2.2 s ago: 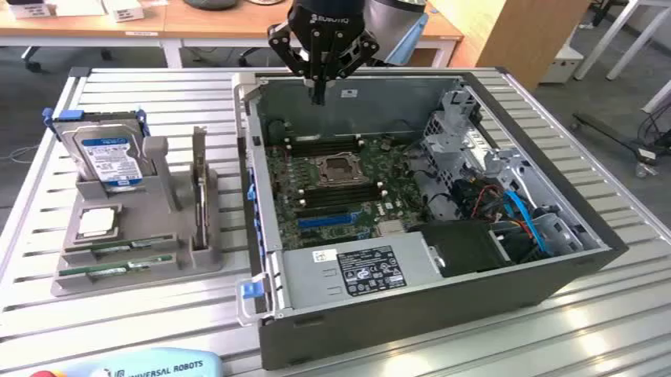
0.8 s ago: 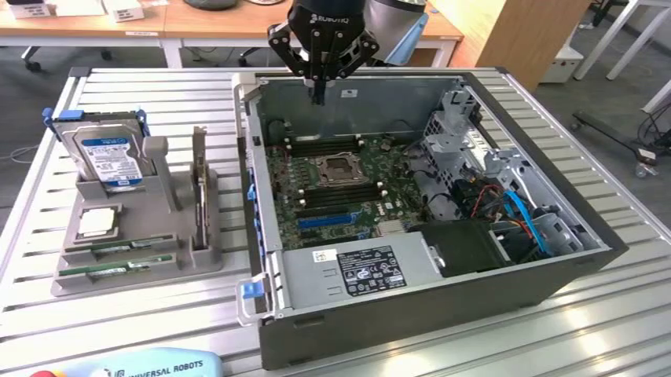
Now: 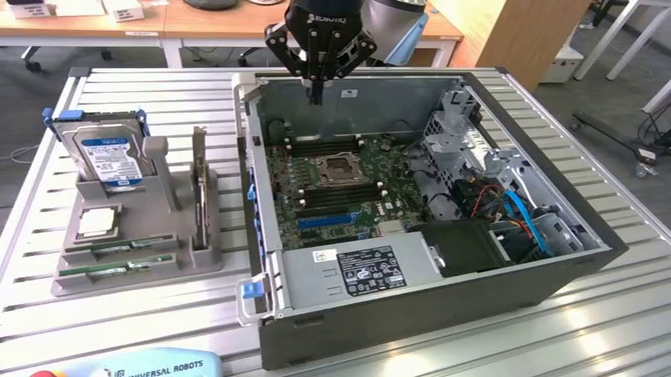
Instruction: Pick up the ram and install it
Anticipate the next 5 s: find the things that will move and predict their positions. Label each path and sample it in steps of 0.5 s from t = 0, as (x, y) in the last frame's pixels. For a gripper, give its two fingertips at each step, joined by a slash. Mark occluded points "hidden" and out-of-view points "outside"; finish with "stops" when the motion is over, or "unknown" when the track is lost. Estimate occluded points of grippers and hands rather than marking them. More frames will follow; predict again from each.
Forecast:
gripper: (314, 102)/(314, 102) (309, 102)/(309, 102) (301, 102)/(301, 102) (292, 103)/(292, 103) (282, 103)/(281, 103) (272, 103)/(272, 103) (263, 104)/(263, 104) (255, 104)/(255, 104) (247, 104)/(247, 104) (238, 104)/(238, 104) (230, 105)/(230, 105)

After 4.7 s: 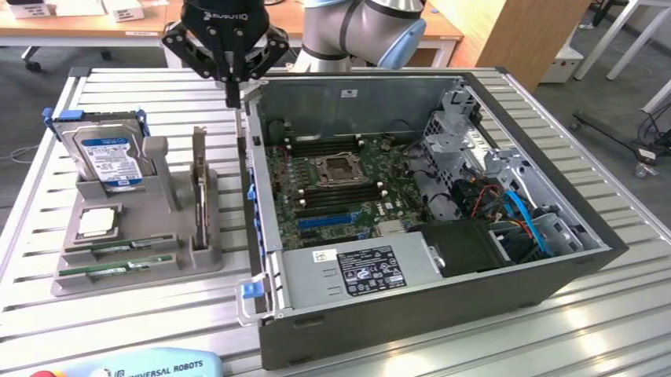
gripper: (235, 105)/(235, 105) (227, 105)/(227, 105) (219, 105)/(218, 105) (210, 105)/(210, 105) (202, 106)/(202, 106) (193, 106)/(193, 106) (184, 106)/(184, 106) (175, 107)/(175, 107) (166, 107)/(166, 107) (157, 107)/(157, 107) (147, 108)/(147, 108)

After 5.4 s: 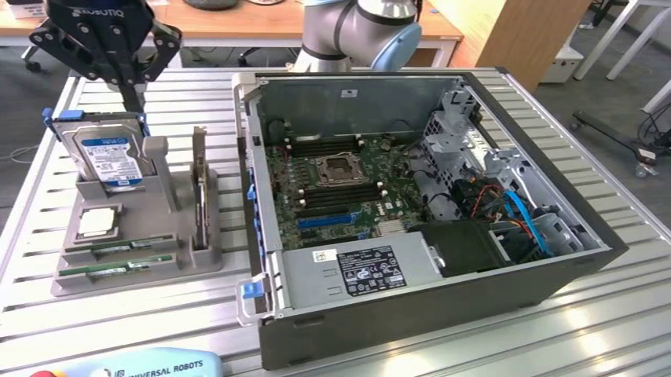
gripper: (138, 108)/(138, 108) (127, 108)/(126, 108) (117, 109)/(117, 109) (111, 109)/(111, 109) (106, 109)/(105, 109) (104, 109)/(104, 109) (104, 110)/(103, 110) (103, 112)/(103, 112) (102, 114)/(102, 114) stops

